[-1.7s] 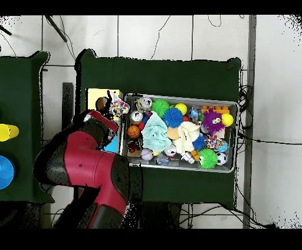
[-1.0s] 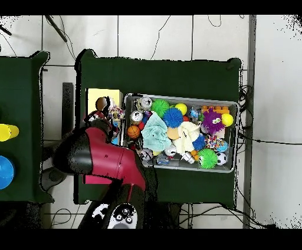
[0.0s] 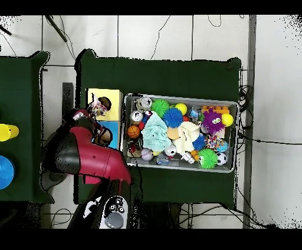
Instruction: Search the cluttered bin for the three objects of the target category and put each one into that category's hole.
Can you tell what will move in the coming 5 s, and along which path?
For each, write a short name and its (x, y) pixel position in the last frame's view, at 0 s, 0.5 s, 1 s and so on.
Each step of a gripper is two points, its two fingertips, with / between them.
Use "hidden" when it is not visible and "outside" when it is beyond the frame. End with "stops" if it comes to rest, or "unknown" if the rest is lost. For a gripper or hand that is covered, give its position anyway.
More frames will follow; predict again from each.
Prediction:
multicolored rope knot toy: (99, 108) (104, 101) (108, 98) (109, 98) (106, 100) (104, 103) stops
gripper: (95, 111)/(95, 111) (100, 104)/(100, 104) (106, 100)/(106, 100) (106, 102)/(106, 102) (103, 103)/(103, 103) (101, 105)/(101, 105) (103, 102)/(103, 102) (103, 102)/(103, 102) (102, 101)/(105, 103) (103, 101)/(105, 103) (101, 105)/(104, 107)

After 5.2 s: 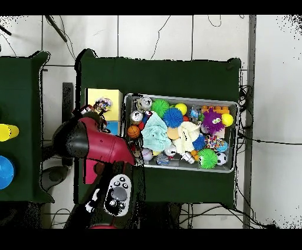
gripper: (99, 108)/(103, 111) (98, 120)/(104, 126) (99, 120)/(107, 127) (118, 126)/(127, 132) (130, 120)/(140, 124) (136, 112)/(146, 115) (149, 111)/(159, 113) (183, 118)/(192, 122) (183, 127)/(192, 131) (171, 123)/(181, 126) (177, 122)/(186, 124)

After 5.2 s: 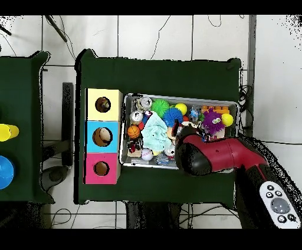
gripper: (181, 121)/(190, 123) (188, 115)/(199, 116) (187, 115)/(197, 115) (197, 119)/(207, 119) (207, 121)/(217, 122) (203, 123)/(213, 123) (196, 127)/(205, 127) (196, 130)/(205, 130) (199, 130)/(208, 130) (199, 131)/(208, 130) (205, 137)/(214, 136)

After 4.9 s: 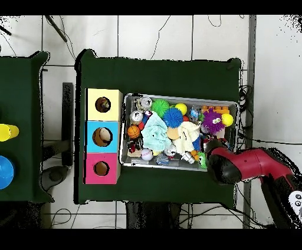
multicolored rope knot toy: (215, 143) (215, 143) (215, 143) (216, 143) (217, 133) (211, 127) (200, 120) (183, 116) (165, 113) (147, 116) (132, 118)
gripper: (204, 136)/(213, 135) (206, 143)/(215, 141) (208, 143)/(208, 143) (209, 141)/(209, 141) (218, 130)/(218, 130) (220, 125)/(220, 125) (207, 118)/(207, 118) (189, 114)/(189, 114) (168, 111)/(168, 111) (152, 113)/(152, 113) (132, 117)/(132, 117)

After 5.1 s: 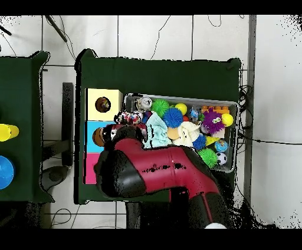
multicolored rope knot toy: (129, 118) (123, 123) (120, 124) (117, 124) (116, 117) (117, 112) (121, 105) (120, 97) (115, 94) (110, 99) (108, 104)
gripper: (129, 118)/(129, 118) (124, 122)/(124, 122) (122, 124)/(122, 124) (120, 125)/(120, 125) (116, 116)/(116, 116) (117, 114)/(117, 114) (122, 106)/(122, 106) (123, 96)/(123, 96) (118, 95)/(118, 95) (113, 100)/(113, 100) (109, 109)/(109, 109)

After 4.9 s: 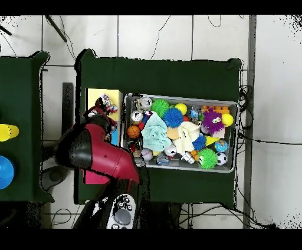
gripper: (110, 108)/(110, 108) (105, 111)/(105, 111) (99, 111)/(99, 111) (100, 104)/(100, 104) (101, 101)/(101, 101) (101, 101)/(101, 101) (105, 108)/(105, 108) (106, 109)/(106, 109) (107, 108)/(107, 108) (109, 105)/(109, 105) (111, 102)/(111, 102)

